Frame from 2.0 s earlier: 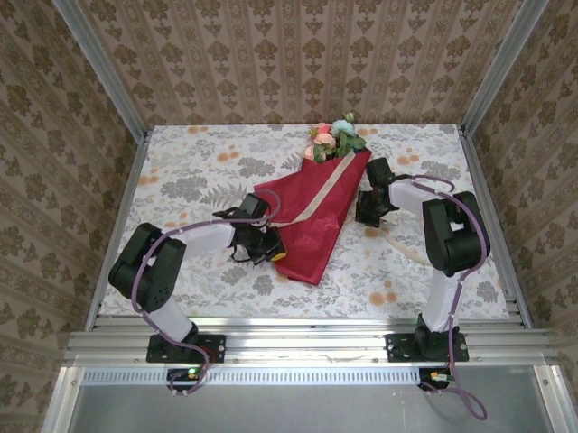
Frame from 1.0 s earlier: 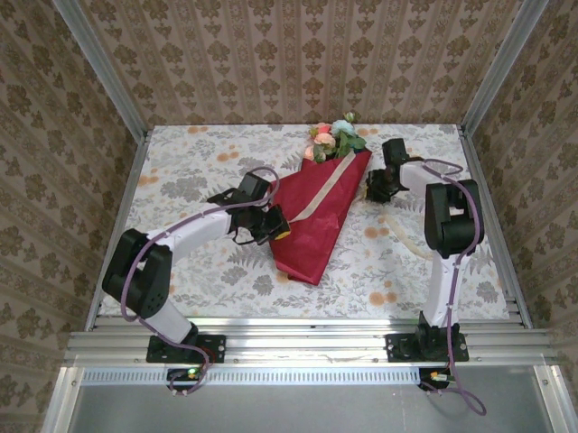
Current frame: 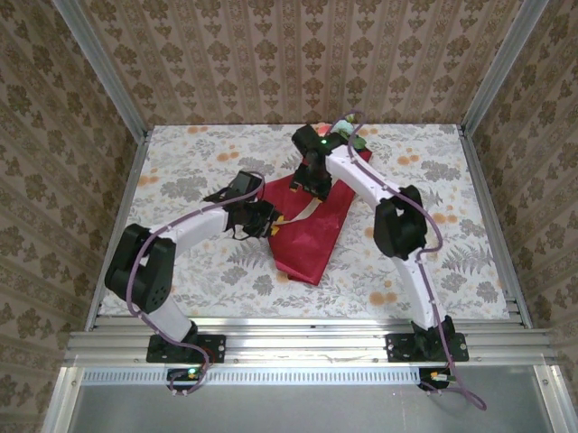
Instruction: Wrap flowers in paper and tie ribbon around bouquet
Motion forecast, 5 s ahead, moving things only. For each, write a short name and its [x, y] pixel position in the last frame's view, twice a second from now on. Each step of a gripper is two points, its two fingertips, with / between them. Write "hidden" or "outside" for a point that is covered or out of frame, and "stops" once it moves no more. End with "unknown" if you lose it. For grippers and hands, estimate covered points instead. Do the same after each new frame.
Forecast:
cream ribbon: [342, 195] [343, 196] [345, 197] [349, 193] [353, 190] [355, 191] [355, 191] [355, 191] [355, 191] [354, 191] [350, 188]
robot's left gripper: [277, 227]/[281, 220] [284, 241]/[286, 238] [283, 244]/[285, 241] [284, 244]/[285, 242] [284, 244]/[285, 242] [284, 232]/[289, 222] [278, 207]/[283, 195] [281, 206]/[287, 193] [281, 207]/[287, 195] [280, 211]/[286, 196] [271, 208]/[274, 196]
robot's right gripper: [299, 189]/[317, 197] [313, 196]/[328, 202] [328, 207]/[330, 208] [348, 182]/[348, 182] [381, 170]/[381, 170] [370, 181]/[375, 185] [378, 166]/[393, 177] [434, 213]/[446, 227] [430, 235]/[443, 248] [426, 238]/[426, 239] [379, 203]/[379, 204]

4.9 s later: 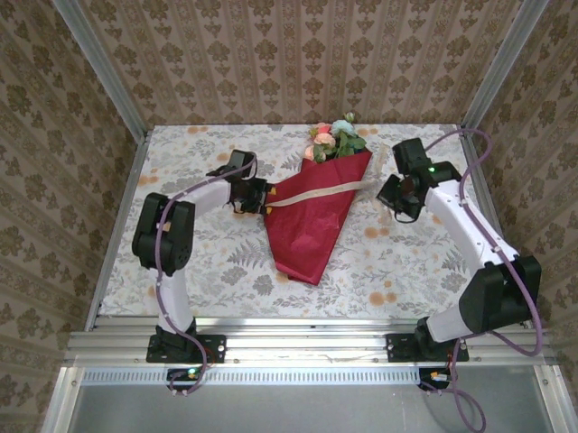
cream ribbon: [352, 188] [339, 190] [333, 189] [335, 190] [335, 198] [334, 201] [333, 201] [333, 200] [332, 204] [331, 208] [331, 210]
robot's left gripper: [271, 208]/[274, 195] [276, 204]/[276, 203] [283, 202]/[283, 201] [288, 195]/[288, 194] [289, 193]/[289, 192] [295, 198]/[295, 197] [295, 198]/[295, 197] [294, 191]/[294, 190] [291, 190]/[291, 189] [292, 195]/[292, 194] [295, 196]/[295, 196]
robot's right gripper: [391, 203]/[391, 203] [338, 188]/[339, 188] [302, 119]/[302, 119] [295, 159]/[295, 159] [298, 196]/[298, 196] [301, 202]/[305, 203] [301, 186]/[307, 188] [298, 198]/[299, 198] [298, 215]/[298, 215] [295, 211]/[295, 211] [309, 186]/[318, 189]

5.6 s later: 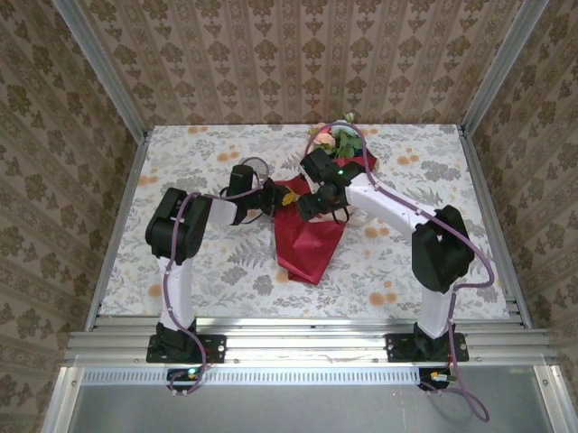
robot's left gripper: [294, 194]/[294, 193] [292, 193]/[292, 193] [292, 193]/[293, 193] [293, 194]/[293, 193] [289, 200]/[291, 193] [283, 210]/[285, 207] [282, 213]/[285, 207] [276, 208]/[280, 200] [278, 210]/[282, 201] [274, 206]/[279, 196] [270, 211]/[275, 203]
robot's right gripper: [307, 211]/[328, 202] [298, 211]/[319, 196] [308, 212]/[316, 206] [305, 216]/[305, 216] stops

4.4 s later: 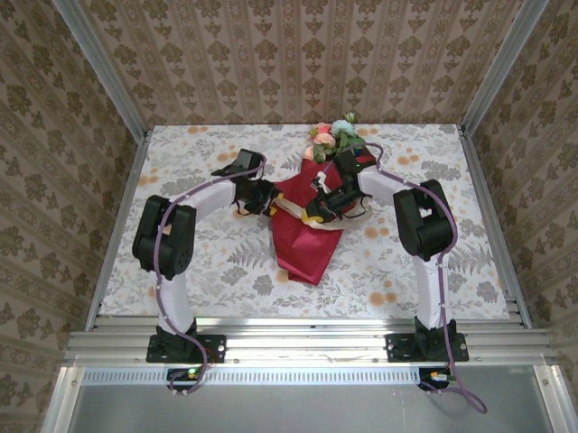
robot's left gripper: [275, 209]/[280, 199] [267, 209]/[273, 200] [279, 209]/[285, 205] [280, 208]/[290, 204] [279, 208]/[292, 196] [286, 208]/[292, 202] [287, 212]/[288, 210] [292, 209]/[293, 208] [295, 204]/[295, 203] stops
robot's right gripper: [303, 220]/[303, 220] [304, 224]/[305, 224] [308, 214]/[309, 214] [310, 213]/[310, 213] [307, 219]/[307, 219] [304, 221]/[304, 221] [300, 228]/[300, 228] [304, 200]/[315, 203] [294, 220]/[312, 210] [290, 220]/[303, 213] [295, 227]/[298, 225]

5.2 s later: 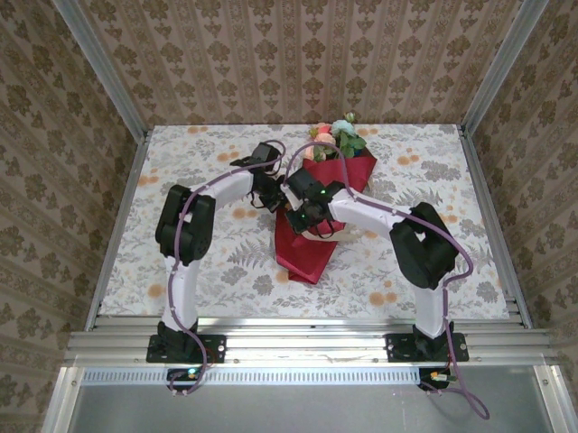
cream ribbon: [330, 227] [330, 226] [332, 226] [334, 226] [334, 226] [335, 226] [335, 226] [333, 216] [321, 190] [321, 202] [322, 210]
robot's left gripper: [294, 203]/[294, 202] [289, 205]/[295, 199] [278, 205]/[286, 197] [297, 225]/[305, 216] [300, 223]/[304, 218] [301, 217]/[302, 217] [300, 217]/[301, 216] [292, 200]/[293, 199] [255, 177]/[255, 176] [222, 186]/[222, 186] [203, 199]/[203, 198]
robot's right gripper: [295, 223]/[296, 222] [301, 214]/[301, 214] [308, 212]/[309, 212] [308, 212]/[308, 212] [310, 212]/[310, 212] [336, 193]/[347, 198] [361, 199]/[370, 204] [371, 189]/[371, 189] [394, 172]/[395, 172] [423, 184]/[424, 185] [443, 194]/[443, 195]

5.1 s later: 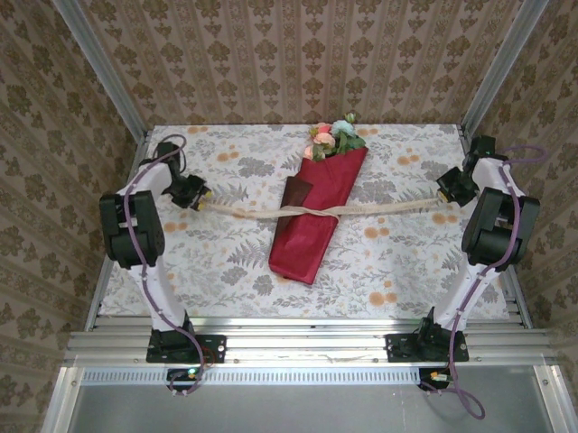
flower bouquet in red paper: [317, 201] [317, 201] [317, 201] [317, 201] [317, 201] [317, 200] [318, 198] [319, 196] [321, 194] stops
robot's left gripper: [204, 204]/[209, 197] [258, 207]/[266, 194] [273, 221]/[276, 207] [278, 214]/[278, 214] [278, 215]/[279, 214] [279, 215]/[279, 214] [280, 214]/[280, 213] [255, 190]/[255, 190] [244, 200]/[244, 199] [234, 208]/[234, 207] [230, 211]/[230, 210]
robot's right gripper: [443, 195]/[443, 195] [440, 197]/[441, 197] [440, 197]/[440, 197] [436, 196]/[440, 201] [384, 203]/[392, 217] [353, 205]/[355, 220] [346, 215]/[346, 216] [391, 217]/[391, 217] [406, 222]/[406, 223] [413, 220]/[413, 220] [416, 223]/[416, 223]

